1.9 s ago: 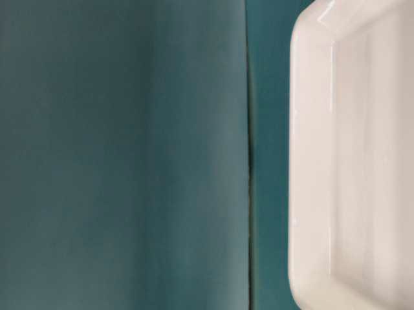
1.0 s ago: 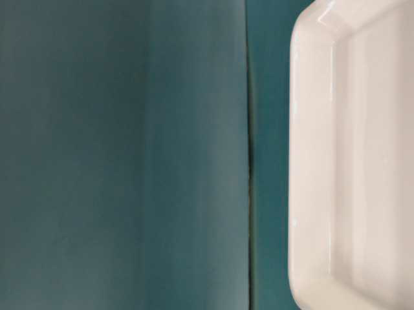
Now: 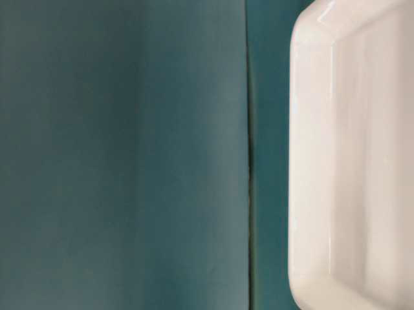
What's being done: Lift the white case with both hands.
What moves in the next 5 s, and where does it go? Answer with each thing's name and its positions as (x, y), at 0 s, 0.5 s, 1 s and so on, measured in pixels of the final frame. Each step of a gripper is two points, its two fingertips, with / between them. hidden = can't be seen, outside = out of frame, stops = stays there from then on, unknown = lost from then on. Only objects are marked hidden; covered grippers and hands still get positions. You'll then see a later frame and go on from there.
white plastic case: (360, 156) (360, 156) (360, 156) (360, 156) (360, 156) (353, 156) (339, 156) (279, 153) (153, 147) (66, 145) hidden
right gripper: outside outside outside (325, 11)/(318, 16) (337, 8)/(328, 12) (348, 3)/(339, 7) outside outside outside outside outside

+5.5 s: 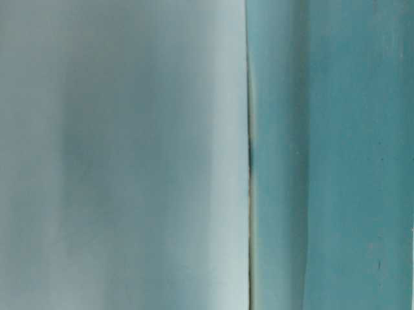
white plastic case: hidden hidden hidden (26, 139) (165, 139) (250, 142) (294, 148) (338, 154) (356, 157) stops
right gripper: outside outside outside outside outside outside outside (306, 3)/(172, 8) (342, 6)/(212, 13) (350, 7)/(221, 14) (349, 6)/(243, 10)

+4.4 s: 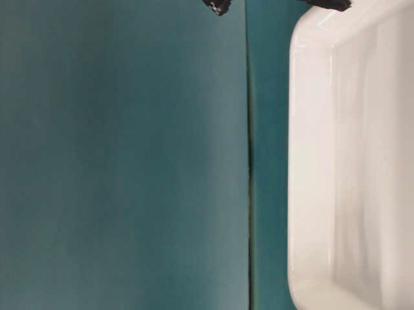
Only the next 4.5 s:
right gripper: (350, 6)/(220, 14) (350, 7)/(226, 12) (347, 2)/(317, 2) outside outside outside outside outside outside outside

